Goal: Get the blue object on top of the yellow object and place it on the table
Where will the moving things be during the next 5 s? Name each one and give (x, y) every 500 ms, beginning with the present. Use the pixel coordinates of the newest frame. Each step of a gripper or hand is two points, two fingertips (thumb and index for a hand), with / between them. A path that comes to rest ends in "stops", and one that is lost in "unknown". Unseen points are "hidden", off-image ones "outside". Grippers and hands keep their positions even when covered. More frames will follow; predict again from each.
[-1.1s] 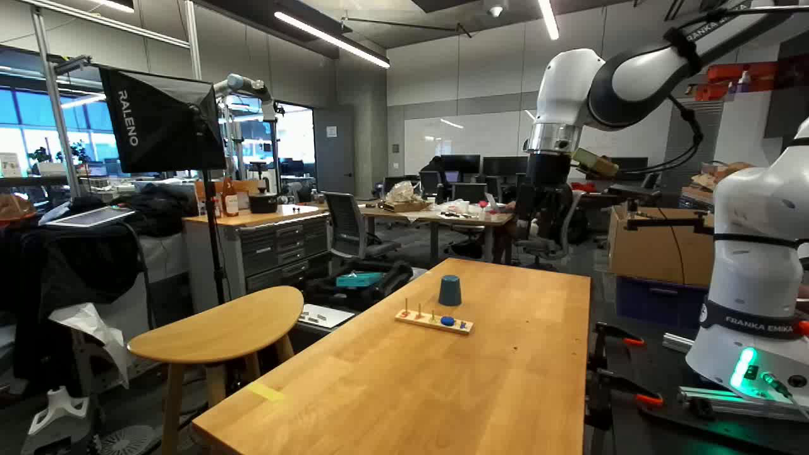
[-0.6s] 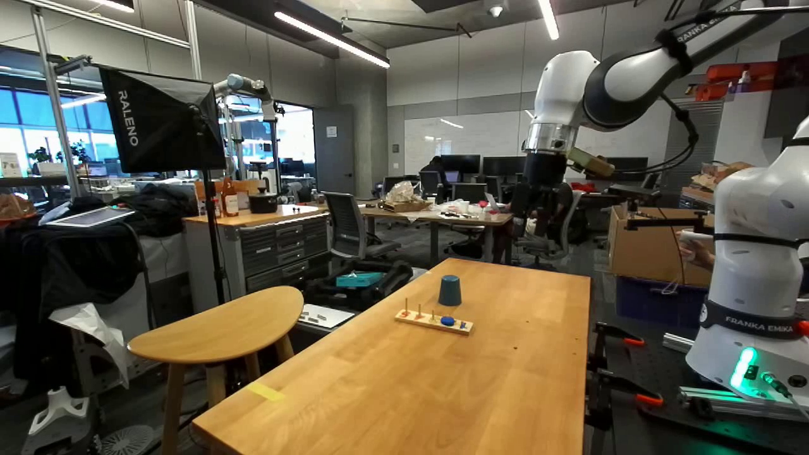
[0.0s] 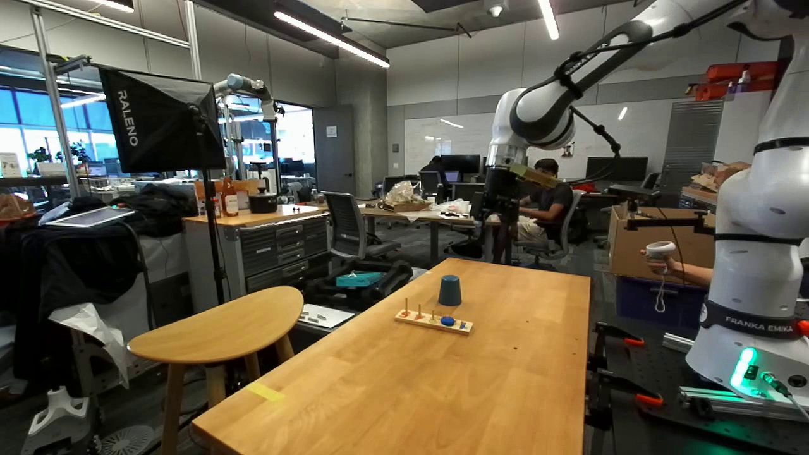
blue round disc: (447, 321) (447, 321) (447, 321) (447, 321) (447, 321) (447, 321) (447, 321) (447, 321) (446, 318) (440, 307) (456, 297)
human hand: (657, 255)/(648, 262) (648, 246)/(640, 253) (650, 241)/(641, 246) (637, 251)/(628, 257) (633, 262)/(623, 267) (629, 266)/(619, 271) (627, 268)/(617, 273) (627, 270)/(616, 275) (632, 266)/(621, 271) (650, 239)/(641, 246) (646, 267)/(637, 273)
gripper: (502, 239)/(480, 237) (492, 263)/(475, 263) (492, 271)/(479, 272) (475, 276)/(466, 282) (462, 291)/(452, 300) (457, 304)/(446, 313) (454, 308)/(443, 319) (453, 313)/(442, 323) (450, 320)/(445, 325) (445, 310)/(439, 315) (457, 289)/(451, 293)

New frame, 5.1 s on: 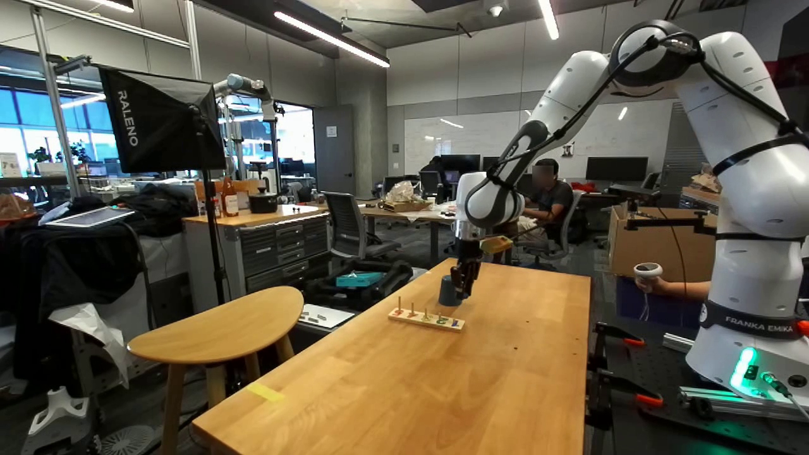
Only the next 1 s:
blue round disc: (460, 294) (475, 316) (475, 317)
human hand: (645, 276)/(636, 282) (654, 252)/(645, 258) (691, 200)/(685, 203)
gripper: (467, 295)/(460, 298) (482, 309)/(473, 315) (482, 267)/(469, 271)

